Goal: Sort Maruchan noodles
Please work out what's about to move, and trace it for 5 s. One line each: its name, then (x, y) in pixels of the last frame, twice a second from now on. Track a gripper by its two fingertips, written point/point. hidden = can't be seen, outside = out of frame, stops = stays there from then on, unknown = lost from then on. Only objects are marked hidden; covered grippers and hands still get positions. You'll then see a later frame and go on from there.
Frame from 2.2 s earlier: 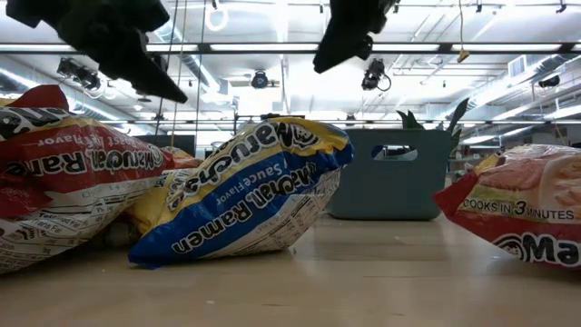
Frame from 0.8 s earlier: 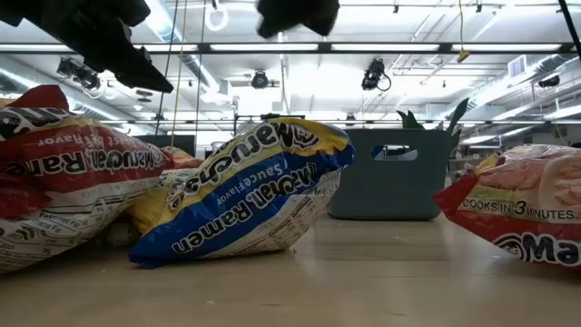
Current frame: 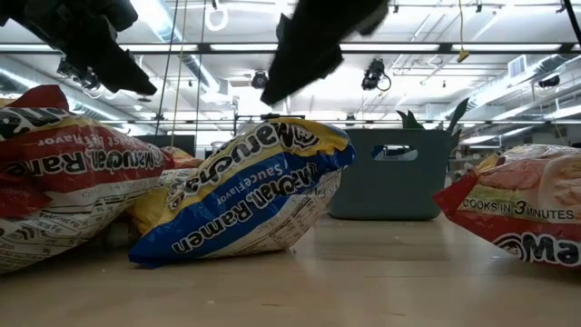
blue and yellow Maruchan ramen packet: (247, 193) (247, 193) (250, 192) (282, 169) (315, 115) (338, 73) (365, 111) (386, 175) stops
robot's left gripper: (154, 91)/(147, 80) (154, 95)/(147, 84) (153, 96)/(146, 85) (157, 91)/(151, 79) (160, 86)/(154, 74) (160, 86)/(154, 74) (160, 86)/(154, 74) (160, 86)/(155, 74) (138, 77)/(120, 56) (58, 98)/(16, 63) (39, 71)/outside
robot's right gripper: (273, 73)/(264, 100) (295, 98)/(276, 114) (323, 151)/(310, 150) (314, 136)/(312, 136) (320, 75)/(319, 75) (334, 5)/(334, 5) (369, 75)/(369, 74) (399, 136)/(399, 137) (347, 48)/(346, 54) (336, 29)/(335, 38) (337, 40)/(336, 45)

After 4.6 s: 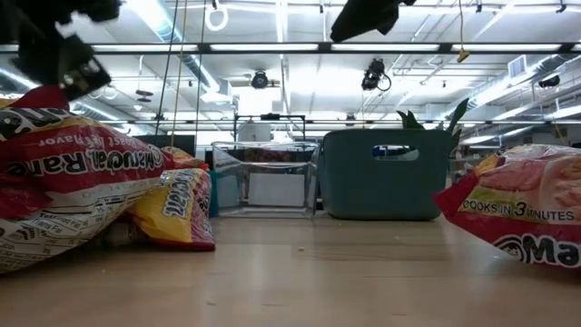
red Maruchan ramen packet: (56, 165) (56, 165) (56, 167) hidden hidden (157, 99) (252, 136) (261, 177) stops
robot's left gripper: (51, 83)/(4, 41) (45, 102)/outside (47, 142)/outside (37, 137)/(18, 131) (85, 81)/(83, 80) (215, 27)/(215, 27) (271, 86)/(271, 86) (272, 154)/(271, 154) (271, 90)/(257, 78) (217, 52)/(197, 34) (134, 93)/(103, 72)
robot's right gripper: (333, 33)/(332, 40) (340, 42)/(338, 47) (333, 45)/(331, 50) (332, 41)/(331, 46) (333, 15)/(332, 24) outside outside outside outside (353, 43)/(353, 48) (304, 47)/(305, 53)

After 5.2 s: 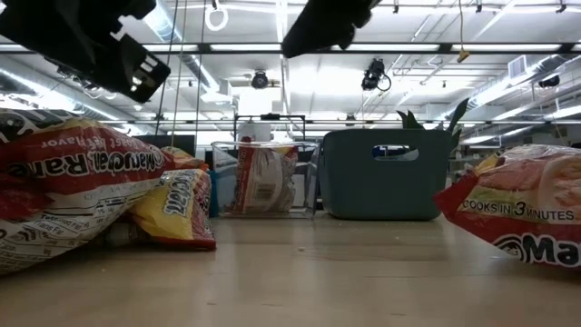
red Maruchan ramen packet: (60, 184) (60, 184) (60, 184) (60, 184) (60, 184) (64, 185) (67, 184) (153, 98) (267, 97) (275, 160) (279, 177)
robot's left gripper: (128, 89)/(94, 69) (119, 72)/(78, 51) (114, 66)/(75, 44) (107, 122)/(77, 102) (108, 125)/(67, 100) (112, 191)/(73, 184) (89, 181)/(87, 180) (165, 18)/(164, 17) (258, 52)/(258, 52) (274, 128)/(274, 128) (266, 126)/(268, 122)
robot's right gripper: (283, 49)/(284, 55) (255, 64)/(257, 68) (275, 73)/(277, 76) (333, 59)/(334, 61) (326, 50)/(327, 52) (321, 46)/(322, 49) (322, 47)/(323, 50) (330, 51)/(331, 53) (331, 54)/(331, 55) (329, 49)/(330, 51) (328, 45)/(329, 48)

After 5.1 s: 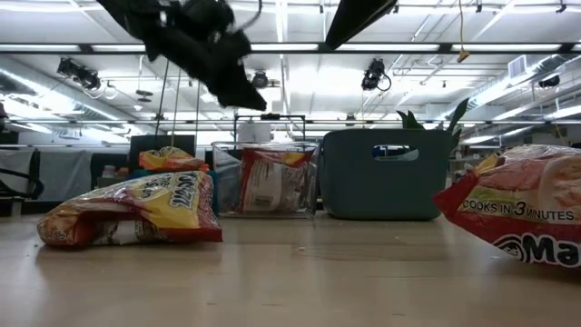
robot's left gripper: (266, 109)/(267, 103) (186, 115)/(166, 103) (86, 178)/(48, 169) (31, 182)/outside (82, 173)/(48, 170) (121, 195)/(102, 198) (117, 193)/(95, 196) (101, 161)/(76, 159) (130, 153)/(105, 155) (131, 142)/(104, 142) (127, 144)/(100, 143)
robot's right gripper: (329, 46)/(330, 49) (322, 57)/(324, 59) (326, 57)/(326, 61) (319, 61)/(319, 64) (322, 54)/(321, 58) (314, 48)/(313, 53) (296, 33)/(296, 40) (273, 30)/(272, 39) (410, 84)/(391, 108) (488, 154)/(439, 178) (502, 187)/(474, 196)

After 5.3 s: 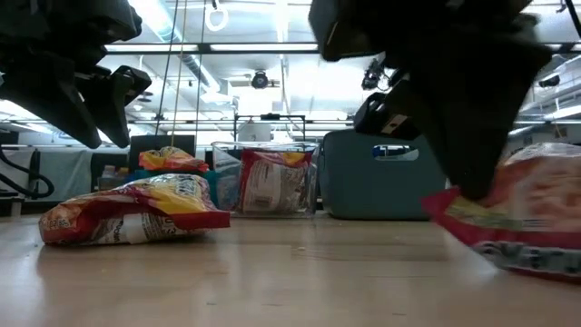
red Maruchan ramen packet: (521, 213) (403, 161) (284, 110) (266, 124) (272, 153) (276, 171) stops
crumpled red and yellow ramen packet: (135, 211) (135, 211) (135, 211) (135, 211) (135, 211) (135, 211) (135, 210) (133, 209) (132, 208) (141, 212) (150, 213)
robot's left gripper: (125, 146)/(98, 145) (138, 136)/(113, 134) (144, 129)/(122, 123) (142, 130)/(122, 123) (142, 130)/(123, 122) (143, 130)/(124, 122) (130, 161)/(113, 154) (125, 193)/(109, 191) (113, 212)/(99, 211) (106, 192)/(105, 192) (144, 107)/(143, 107)
robot's right gripper: (479, 193)/(477, 194) (315, 86)/(315, 86) (252, 51)/(252, 51) (254, 78)/(255, 78) (264, 113)/(264, 113) (275, 133)/(278, 133) (250, 82)/(252, 86) (281, 68)/(280, 68) (303, 61)/(301, 60) (312, 50)/(311, 49) outside/(325, 1)

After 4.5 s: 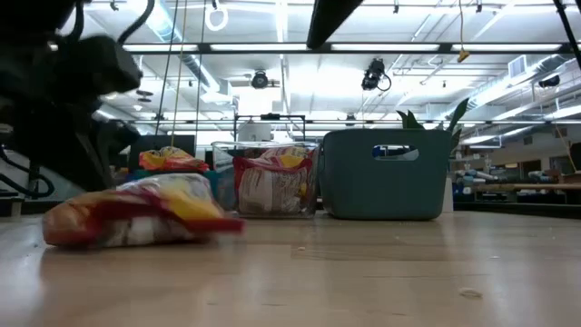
robot's left gripper: (107, 197)/(106, 197) (139, 114)/(139, 114) (171, 88)/(169, 86) (151, 163)/(129, 153) (150, 181)/(132, 172) (117, 189)/(97, 180) (55, 209)/(19, 200) (8, 217)/outside (91, 193)/(51, 200) (94, 201)/(53, 207) (102, 218)/(61, 228)
robot's right gripper: (311, 54)/(310, 53) outside/(325, 0) outside/(353, 1) (368, 7)/(367, 11) (352, 23)/(351, 23) (322, 38)/(321, 39) (320, 37)/(319, 38) (319, 32)/(318, 34) (313, 28)/(312, 31) (303, 22)/(303, 25) (304, 21)/(303, 24)

